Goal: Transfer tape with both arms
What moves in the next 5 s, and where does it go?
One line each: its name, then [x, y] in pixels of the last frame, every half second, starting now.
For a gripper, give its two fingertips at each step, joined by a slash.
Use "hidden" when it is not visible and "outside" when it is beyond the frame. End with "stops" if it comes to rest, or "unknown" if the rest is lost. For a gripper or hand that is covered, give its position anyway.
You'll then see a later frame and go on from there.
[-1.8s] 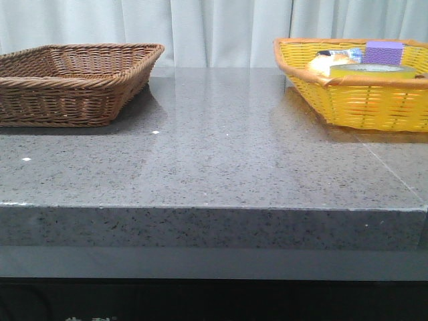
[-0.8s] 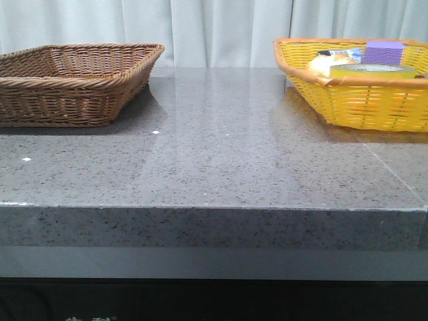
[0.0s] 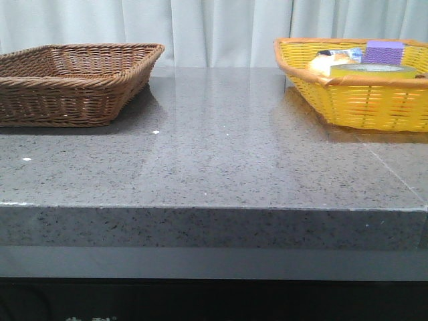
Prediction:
yellow tape roll: [372, 86] [372, 86] [372, 86] [372, 86] [372, 86] [372, 86] [346, 72] [285, 39] [223, 6] [213, 47] [211, 102]
robot's right gripper: outside outside outside outside [388, 47]/[421, 50] [374, 75]/[405, 76] [383, 81]/[398, 81] outside outside [227, 61]/[240, 59] [224, 88]/[240, 84]

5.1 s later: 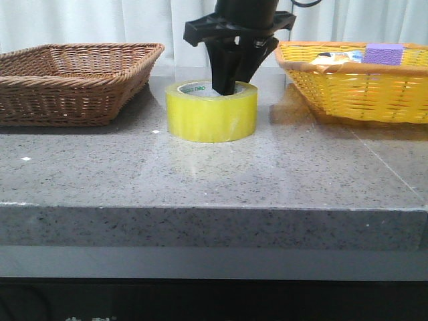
yellow tape roll: [211, 111] [211, 111] [211, 111] [211, 111] [211, 111] [211, 111] [211, 111] [209, 111] [207, 95] [195, 43] [153, 15]
robot's left gripper: outside outside outside outside outside [156, 21]/[166, 38] [198, 80]/[206, 96] [208, 120]/[216, 136] [212, 123]/[215, 128] [218, 42]/[226, 46] [153, 12]/[164, 17]
robot's right gripper: [222, 85]/[241, 81] outside outside outside stops

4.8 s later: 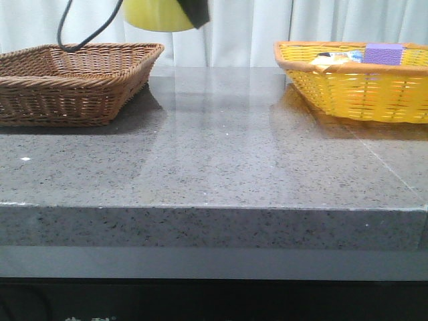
yellow tape roll: [165, 7] [130, 30] [95, 54] [60, 78] stops
robot's left gripper: [180, 13]/[190, 18] [91, 17]/[103, 21] [71, 70]/[84, 72] [72, 65]/[99, 68] outside outside outside outside outside outside outside

